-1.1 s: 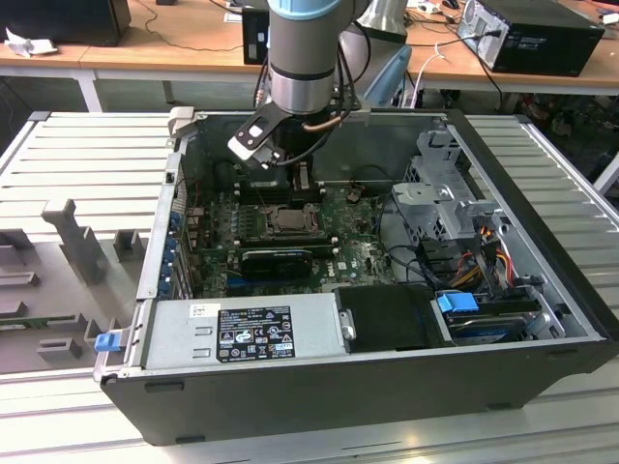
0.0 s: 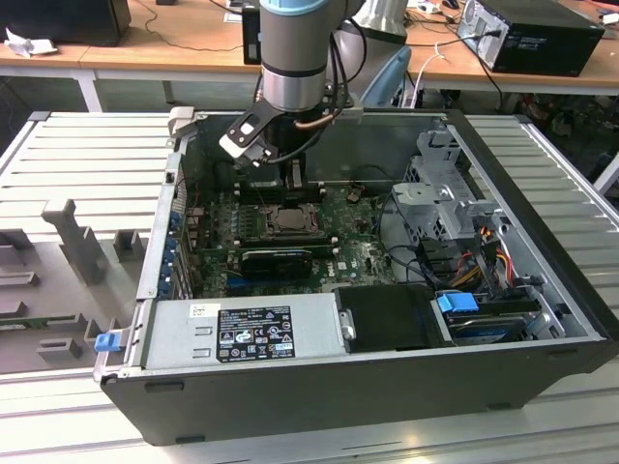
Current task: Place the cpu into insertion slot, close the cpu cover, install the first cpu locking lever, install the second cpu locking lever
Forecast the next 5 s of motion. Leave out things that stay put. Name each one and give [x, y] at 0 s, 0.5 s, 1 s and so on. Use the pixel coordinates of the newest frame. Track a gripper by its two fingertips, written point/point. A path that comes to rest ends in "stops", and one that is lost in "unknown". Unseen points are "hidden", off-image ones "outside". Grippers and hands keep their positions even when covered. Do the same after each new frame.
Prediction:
gripper: [290, 209]/[290, 209] [290, 205]/[290, 204] [291, 200]/[290, 200] [291, 195]/[291, 195] stops

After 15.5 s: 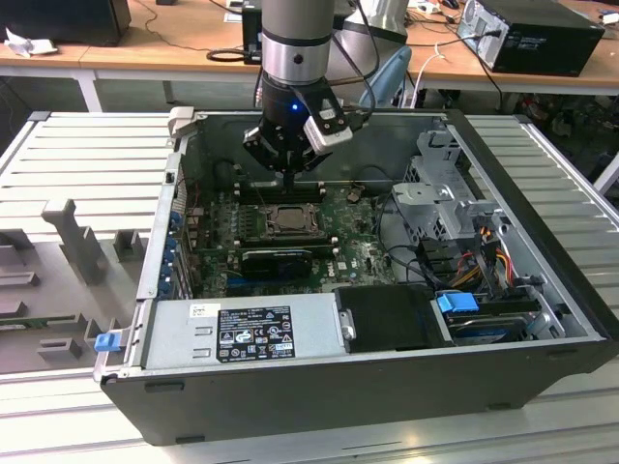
gripper: [288, 192]/[288, 192] [283, 192]/[283, 192] [261, 193]/[260, 193] [244, 195]/[244, 195] [244, 193]/[243, 193] [243, 190]/[242, 190] stops

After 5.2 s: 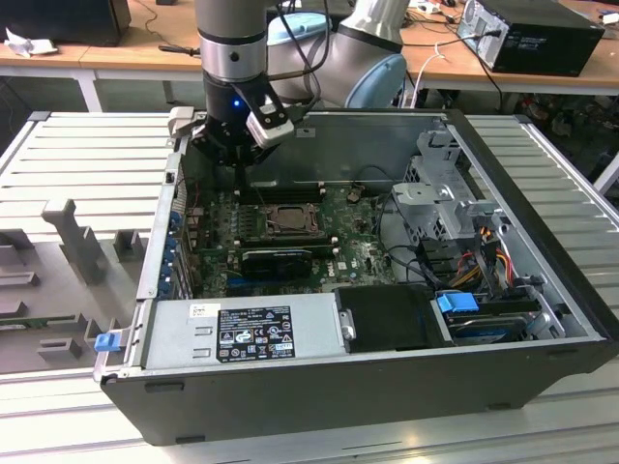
metal CPU locking lever: [257, 191] [258, 191] [260, 190] [263, 188] [264, 188] [265, 188] [268, 190] [276, 193] [284, 197] stops
gripper: [241, 185]/[240, 185] [242, 182]/[241, 182] [250, 182]/[249, 182] [254, 182]/[254, 182] [257, 182]/[256, 182] [258, 182]/[258, 182] [260, 182]/[260, 182] [263, 182]/[262, 182] [265, 182]/[264, 182] stops

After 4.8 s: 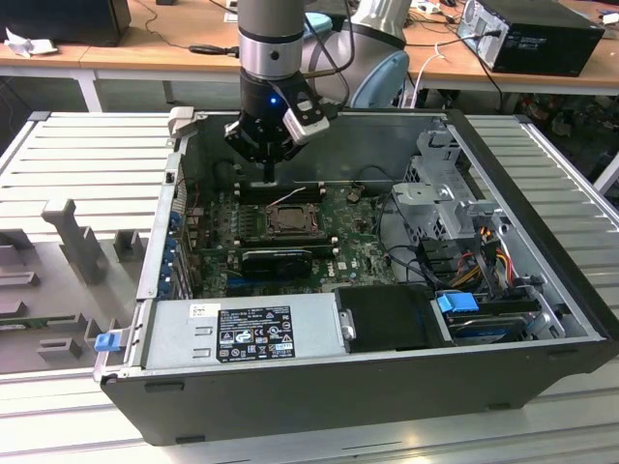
gripper: [269, 182]/[268, 182] [271, 182]/[270, 182] [272, 182]/[272, 182] [275, 182]/[275, 182] [276, 177]/[275, 177] [278, 180]/[278, 180] [289, 187]/[289, 187] [290, 190]/[290, 190] [293, 193]/[292, 193] [297, 196]/[296, 196] [298, 199]/[298, 199]

